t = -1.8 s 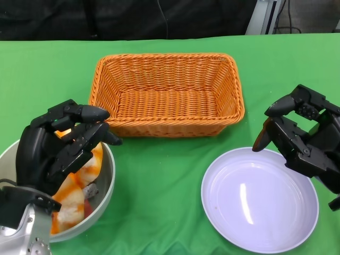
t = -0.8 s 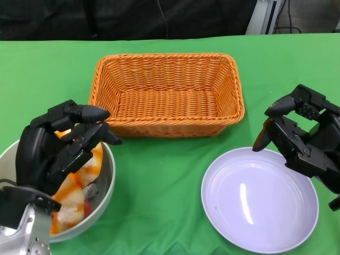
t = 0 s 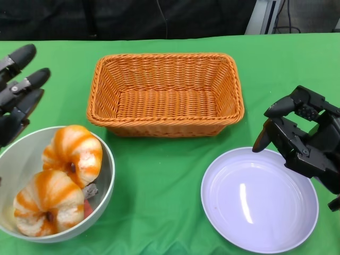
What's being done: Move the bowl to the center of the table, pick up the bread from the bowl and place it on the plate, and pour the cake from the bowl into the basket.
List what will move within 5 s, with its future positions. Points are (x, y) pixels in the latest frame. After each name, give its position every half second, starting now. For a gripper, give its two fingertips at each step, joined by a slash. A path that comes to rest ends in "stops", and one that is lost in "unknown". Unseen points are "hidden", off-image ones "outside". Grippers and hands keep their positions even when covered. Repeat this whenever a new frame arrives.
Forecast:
pale green bowl: (51, 184) (51, 184) (51, 184) (51, 184) (51, 184) (51, 184) (53, 184) (58, 184) (68, 184) (82, 185) (97, 188)
orange striped ring bread: (49, 204) (49, 204) (49, 204) (49, 204) (49, 204) (49, 204) (50, 204) (56, 203) (66, 203) (81, 205) (97, 207)
orange striped ring bread: (72, 157) (72, 157) (72, 157) (72, 157) (72, 157) (72, 157) (74, 157) (79, 157) (91, 158) (104, 159) (117, 160)
salmon pink cake slice: (73, 214) (73, 214) (73, 214) (73, 214) (73, 214) (73, 214) (75, 214) (79, 214) (88, 215) (102, 216) (117, 217)
chocolate cake slice: (79, 191) (79, 191) (79, 191) (79, 191) (79, 191) (79, 191) (81, 191) (85, 191) (94, 191) (107, 192) (122, 193)
left gripper: (42, 90)/(35, 48) (9, 94)/(1, 58) (11, 110)/(0, 85) (15, 116)/(3, 96) (25, 129)/(14, 109) (28, 130)/(17, 118) (32, 133)/(19, 120) (34, 128)/(21, 115) (44, 125)/(31, 112) (58, 129)/(45, 115) (74, 134)/(59, 120)

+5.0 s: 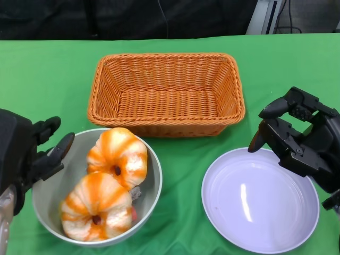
pale green bowl: (97, 188) (115, 189) (128, 191) (139, 192) (146, 195) (146, 195) (141, 196) stops
orange striped ring bread: (97, 207) (115, 209) (128, 211) (140, 214) (147, 216) (147, 216) (143, 215) stops
orange striped ring bread: (117, 160) (133, 161) (145, 162) (155, 164) (162, 166) (161, 166) (157, 165) stops
yellow cake slice: (81, 211) (98, 213) (110, 215) (119, 218) (125, 220) stops
salmon pink cake slice: (117, 217) (135, 218) (146, 219) (154, 220) hidden hidden (159, 223) stops
chocolate cake slice: (122, 193) (139, 194) (149, 195) (159, 196) (165, 197) (165, 198) (161, 198) stops
left gripper: (74, 134)/(59, 120) (92, 138)/(79, 124) (103, 140)/(91, 126) (112, 143)/(104, 128) (116, 145)/(110, 129) (110, 138)/(104, 119) (83, 115)/(78, 90) (87, 130)/(91, 116) (89, 133)/(92, 121) stops
right gripper: (249, 151)/(259, 116) (249, 151)/(259, 115) (249, 151)/(259, 115) (249, 151)/(259, 115) (248, 152)/(259, 116) (247, 151)/(257, 116) (246, 149)/(254, 113) (245, 147)/(245, 117) (238, 148)/(231, 119) (209, 154)/(192, 122) (176, 163)/(150, 127)

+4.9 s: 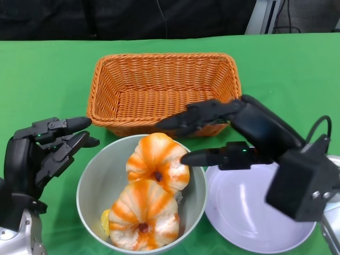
left gripper: (89, 133)/(91, 121) (89, 133)/(92, 121) (92, 135)/(96, 125) (93, 139)/(97, 126) (93, 138)/(96, 124) (92, 140)/(95, 126) (96, 139)/(98, 126) (98, 140)/(100, 128) stops
right gripper: (181, 160)/(155, 125) (155, 174)/(131, 133) (149, 193)/(119, 154) (150, 205)/(118, 165) (140, 219)/(106, 170) (144, 238)/(107, 188) (150, 242)/(111, 197) (153, 241)/(114, 195) (156, 240)/(118, 193) (158, 238)/(121, 191) (157, 236)/(121, 189)

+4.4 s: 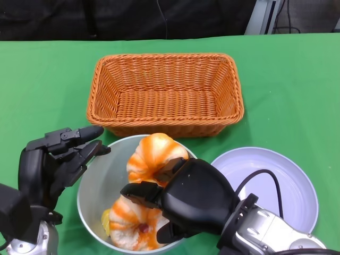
orange striped ring bread: (144, 215) (145, 215) (146, 214) (147, 215) (147, 215) (147, 215) (147, 203) (149, 185) (172, 180) (220, 179) (260, 189)
left gripper: (101, 142)/(103, 130) (99, 140)/(101, 128) (98, 139)/(99, 126) (97, 138)/(99, 125) (99, 138)/(100, 126) (99, 140)/(101, 128) (99, 140)/(100, 128) (97, 140)/(99, 128) (96, 139)/(97, 127) (93, 139)/(94, 127) (89, 140)/(90, 128)
right gripper: (158, 239)/(121, 192) (157, 236)/(121, 190) (157, 234)/(122, 188) (155, 233)/(121, 187) (153, 225)/(120, 194) (152, 221)/(122, 196) (152, 208)/(125, 179) (157, 188)/(135, 152) (183, 178)/(164, 137) (232, 177)/(216, 133) (269, 187)/(256, 146)

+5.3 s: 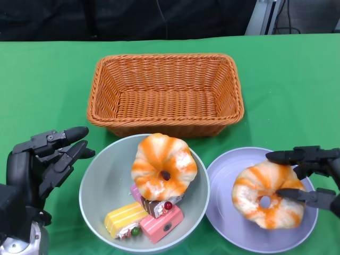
pale green bowl: (144, 194) (144, 194) (144, 194) (144, 194) (144, 194) (144, 194) (145, 194) (147, 194) (149, 194) (150, 195) (155, 196)
orange striped ring bread: (269, 195) (260, 198) stops
orange striped ring bread: (164, 167) (164, 167) (164, 167) (164, 167) (164, 167) (164, 167) (165, 167) (167, 168) (170, 168) stops
salmon pink cake slice: (162, 224) (162, 224) (162, 224) (162, 224) (162, 224) (162, 224) (162, 224) (163, 224) (164, 225) (166, 225) (169, 226)
chocolate cake slice: (161, 199) (161, 199) (161, 199) (161, 199) (161, 199) (161, 199) (162, 199) (163, 199) (165, 200) (166, 201) (168, 201)
left gripper: (87, 142)/(88, 130) (88, 142)/(89, 130) (88, 142)/(89, 131) (89, 143)/(90, 132) (92, 145)/(94, 133) (97, 145)/(98, 133) (97, 145)/(99, 133) (99, 145)/(100, 133) (100, 145)/(101, 132) (102, 145)/(102, 132) (105, 147)/(105, 133)
right gripper: (277, 192)/(266, 156) (267, 197)/(256, 163) (262, 193)/(252, 144) (257, 192)/(250, 137) (206, 196)/(188, 143) (176, 202)/(150, 156) (175, 210)/(142, 166) (176, 213)/(138, 173) (179, 210)/(137, 172) (181, 208)/(138, 169) (184, 205)/(143, 166)

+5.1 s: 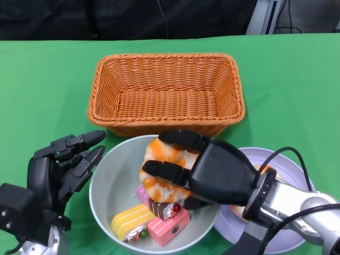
orange striped ring bread: (173, 168) (170, 168) (168, 165) (166, 166) (163, 167) (162, 168) (170, 172) (181, 176) (205, 171) (241, 174) (264, 176)
left gripper: (105, 147)/(105, 133) (104, 147)/(105, 135) (103, 149)/(104, 137) (102, 149)/(104, 138) (101, 149)/(104, 139) (100, 150)/(103, 140) (98, 151)/(101, 141) (99, 152)/(102, 141) (99, 152)/(102, 142) (96, 152)/(99, 141) (92, 152)/(95, 142)
right gripper: (184, 205)/(143, 167) (181, 202)/(140, 167) (175, 189)/(143, 170) (170, 183)/(143, 168) (164, 176)/(142, 165) (162, 171)/(143, 161) (170, 172)/(153, 158) (183, 175)/(167, 159) (207, 169)/(193, 152) (243, 171)/(230, 153) (267, 173)/(256, 154)

